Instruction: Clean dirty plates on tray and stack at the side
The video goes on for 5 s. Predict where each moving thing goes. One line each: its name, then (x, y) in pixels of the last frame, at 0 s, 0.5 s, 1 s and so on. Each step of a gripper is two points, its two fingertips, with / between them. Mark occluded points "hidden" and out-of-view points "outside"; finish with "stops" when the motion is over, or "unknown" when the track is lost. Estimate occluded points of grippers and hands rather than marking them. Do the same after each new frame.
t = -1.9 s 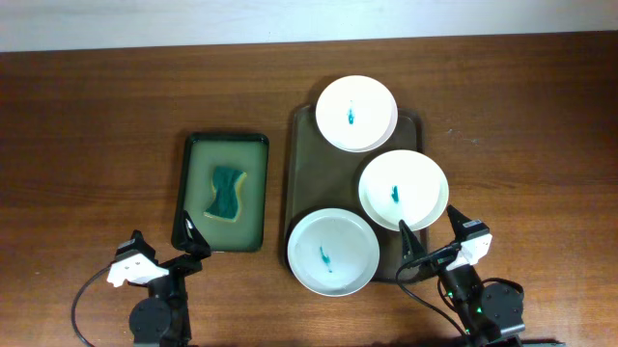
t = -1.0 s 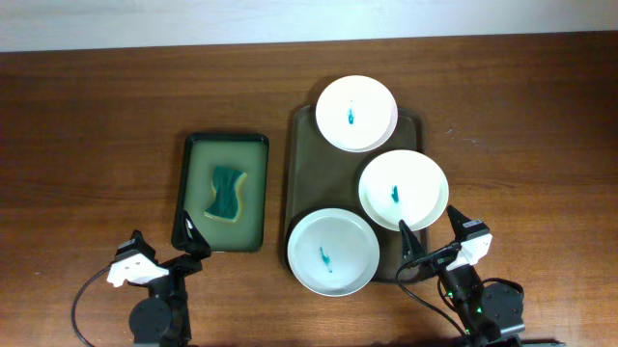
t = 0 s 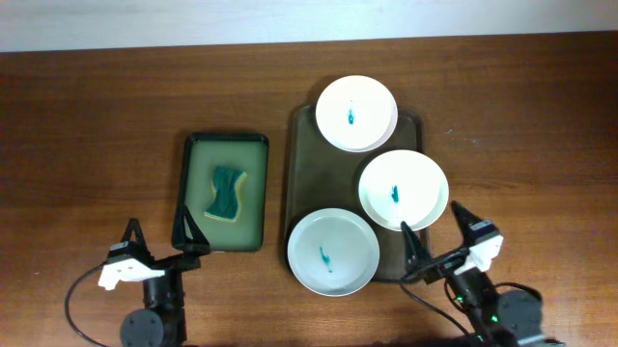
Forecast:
green and yellow sponge: (225, 194) (225, 194) (225, 194) (227, 195) (228, 198) (226, 200) (228, 192) (230, 182) (255, 167) (377, 188) (350, 187)
cream white plate: (404, 190) (404, 190) (404, 190) (404, 190) (404, 190) (404, 190) (398, 188) (390, 187) (384, 185) (375, 187) (347, 183)
robot's left gripper: (136, 219)/(181, 205) (136, 178)/(188, 158) (164, 192)/(205, 177) (219, 189)/(232, 187) (217, 179)/(239, 181) (230, 199)/(230, 199) (229, 171)/(229, 171) (228, 172)/(228, 172) (241, 162)/(241, 162) (379, 176)/(379, 176) (338, 173)/(338, 173)
robot's right gripper: (404, 222)/(449, 203) (392, 177)/(438, 159) (373, 199)/(411, 187) (373, 211)/(407, 211) (389, 196)/(423, 199) (416, 186)/(450, 195) (434, 183)/(455, 189) (433, 191)/(433, 191) (425, 190)/(425, 190) (415, 191)/(416, 191) (413, 193)/(413, 193)

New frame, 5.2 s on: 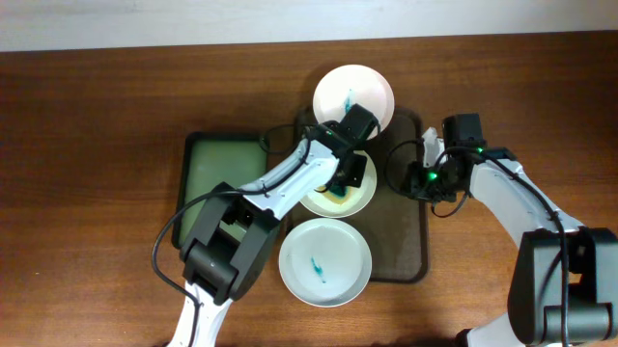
green and yellow sponge: (339, 187) (357, 193) (343, 181) (377, 196) (329, 182) (262, 162) (229, 170) (226, 180) stops
cream white plate: (336, 181) (343, 187) (367, 180) (371, 181) (371, 181) (370, 180) (370, 180) (375, 177) (382, 171) (389, 165) (388, 163)
robot's left gripper: (346, 174)/(346, 174) (368, 182)/(368, 182) (340, 171)/(340, 171) (394, 190)/(394, 190) (336, 164)/(336, 164) (288, 147)/(288, 147) (226, 176)/(226, 176) (208, 154)/(237, 151) (185, 139)/(237, 132) stops
robot's right gripper: (400, 188)/(405, 189) (376, 186)/(380, 187) (406, 188)/(406, 189) (409, 188)/(409, 188) (408, 188)/(409, 189) (408, 189)/(409, 189) (409, 190)/(409, 190) (414, 199)/(414, 199) (436, 169)/(436, 169) (430, 163)/(430, 163) (430, 161)/(430, 161)

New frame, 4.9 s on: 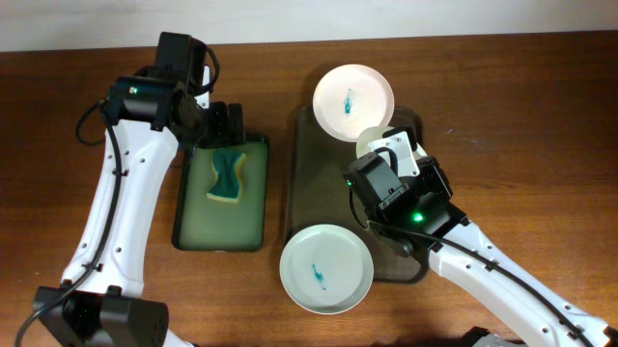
cream white plate: (388, 163) (388, 163) (388, 161) (431, 172) (473, 183) (489, 191) stops
pale blue plate: (326, 269) (326, 269) (326, 269) (326, 269) (326, 269) (326, 269) (331, 267) (343, 249) (357, 213) (359, 205) (359, 205)
robot's left gripper: (185, 139)/(237, 132) (185, 139)/(237, 132) (185, 139)/(237, 132) (185, 139)/(237, 132) (185, 139)/(237, 132) (185, 139)/(237, 132) (185, 139)/(237, 132) (185, 139)/(237, 132) (187, 140)/(239, 133) (209, 180)/(252, 173) (228, 179)/(238, 178)
robot's right gripper: (430, 161)/(430, 161) (429, 161)/(430, 161) (429, 161)/(430, 161) (432, 167)/(432, 167) (523, 189)/(524, 189) (515, 195)/(533, 211) (366, 259)/(385, 254) (397, 204)/(398, 204) (401, 174)/(420, 175) (403, 176)/(423, 177) (402, 181)/(422, 181)

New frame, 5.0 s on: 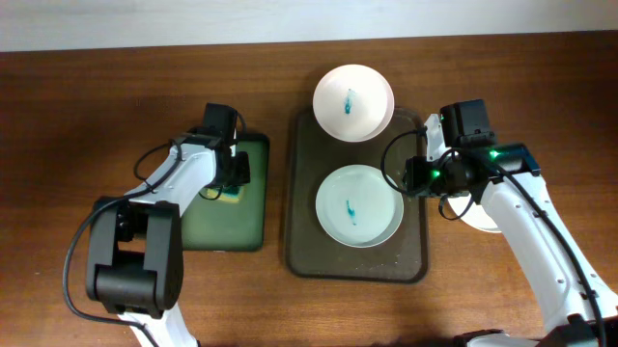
green and yellow sponge: (227, 183) (230, 186) (230, 185) (229, 191) (233, 185) (239, 171) (275, 173) (331, 185) (347, 201) (351, 203) (325, 194)
pale blue plate: (359, 205) (359, 205) (359, 205) (359, 205) (359, 205) (360, 205) (359, 203) (354, 200) (353, 198) (351, 198) (347, 199)
robot's left gripper: (228, 179)/(238, 178) (233, 180)/(233, 180) (233, 179)/(233, 179) (228, 178)/(239, 177) (239, 154)/(239, 154) (241, 159)/(241, 159) (250, 153)/(250, 153) (358, 197)/(358, 197) (321, 182)/(321, 182) (373, 202)/(373, 202) (317, 181)/(317, 181)
robot's right gripper: (402, 181)/(422, 181) (402, 182)/(422, 182) (402, 182)/(422, 182) (405, 183)/(426, 183) (404, 198)/(416, 198) (399, 201)/(409, 201) (398, 204)/(399, 204) (394, 205)/(394, 205) (389, 205)/(389, 205) (393, 206)/(393, 206) (388, 206)/(388, 206)

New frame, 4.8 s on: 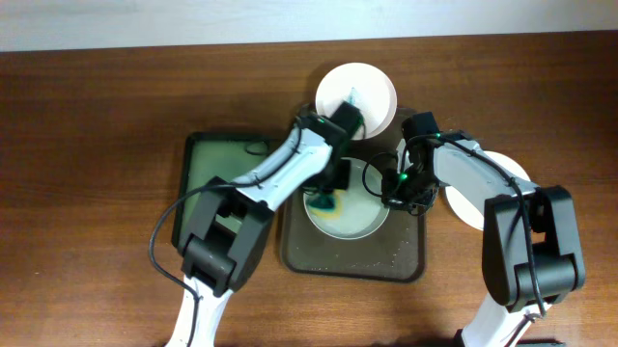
green and yellow sponge: (326, 199) (322, 188) (249, 176) (230, 194) stops
pale blue plate: (347, 199) (347, 199) (348, 199) (349, 199) (365, 186) (380, 173) (384, 171) (387, 168) stops
robot's left gripper: (327, 190)/(327, 190) (333, 184)/(333, 184) (252, 158)/(252, 158) (224, 182)/(237, 181) (196, 156)/(247, 152) (195, 162)/(246, 158) stops
robot's right gripper: (388, 206)/(388, 206) (388, 206)/(388, 206) (389, 207)/(389, 207) (389, 208)/(390, 208) (402, 182)/(403, 182) (424, 170)/(424, 170) (430, 171)/(431, 171) (423, 164)/(423, 164) stops

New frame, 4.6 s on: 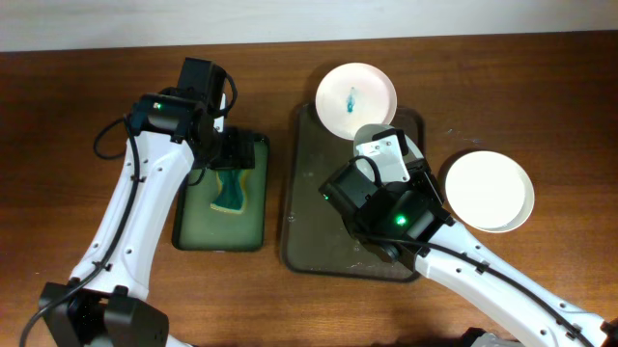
pale blue plate: (388, 167) (388, 168) (388, 169) (403, 173) (442, 181) (480, 188) (488, 190) stops
pale pink plate: (356, 101) (356, 101) (356, 101) (356, 101) (356, 101) (356, 101) (357, 123) (350, 178) (348, 191) stops
robot's left gripper: (195, 162)/(246, 158) (195, 162)/(246, 158) (195, 162)/(246, 158) (195, 162)/(246, 158) (195, 162)/(246, 158) (195, 162)/(246, 158) (195, 162)/(246, 158) (195, 162)/(246, 158) (195, 162)/(246, 158) (206, 164)/(255, 159) (219, 191)/(247, 189)
robot's right gripper: (424, 163)/(424, 163) (423, 163)/(424, 163) (416, 162)/(417, 162) (475, 171)/(475, 171) (507, 200)/(528, 227) (372, 127)/(400, 127) (393, 122)/(394, 122) (386, 203)/(386, 204) (403, 168)/(425, 170) stops

